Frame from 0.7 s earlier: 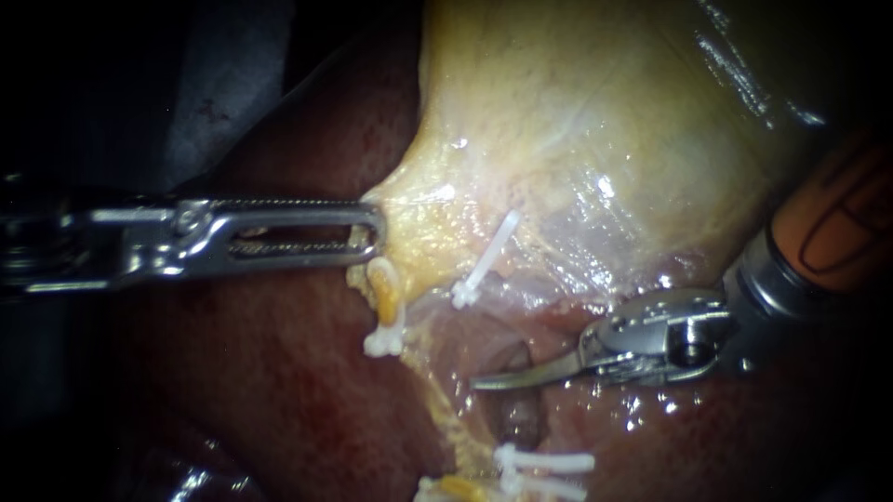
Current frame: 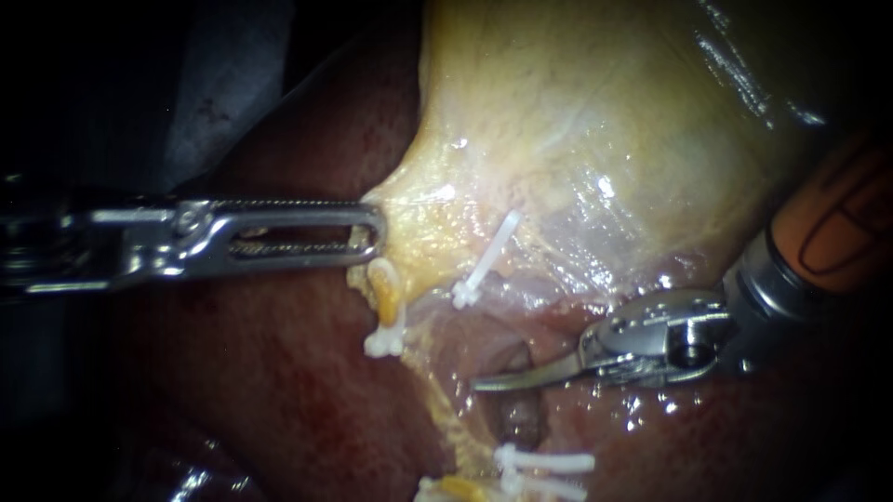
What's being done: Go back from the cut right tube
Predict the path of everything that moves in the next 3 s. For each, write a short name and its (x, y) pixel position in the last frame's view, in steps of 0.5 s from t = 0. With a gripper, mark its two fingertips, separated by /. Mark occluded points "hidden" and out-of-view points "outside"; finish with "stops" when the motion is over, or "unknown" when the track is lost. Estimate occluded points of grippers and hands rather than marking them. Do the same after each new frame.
left gripper: (384, 234)/(377, 223) (384, 237)/(377, 226) (385, 238)/(378, 227) (385, 238)/(378, 227) (384, 238)/(377, 227) (397, 248)/(389, 237) (448, 284)/(440, 273)
right gripper: (470, 382)/(473, 386) (470, 385)/(473, 389) (476, 368)/(499, 446) (557, 316)/(588, 400) (668, 239)/(710, 332) (686, 207)/(728, 303) (685, 209)/(727, 305)

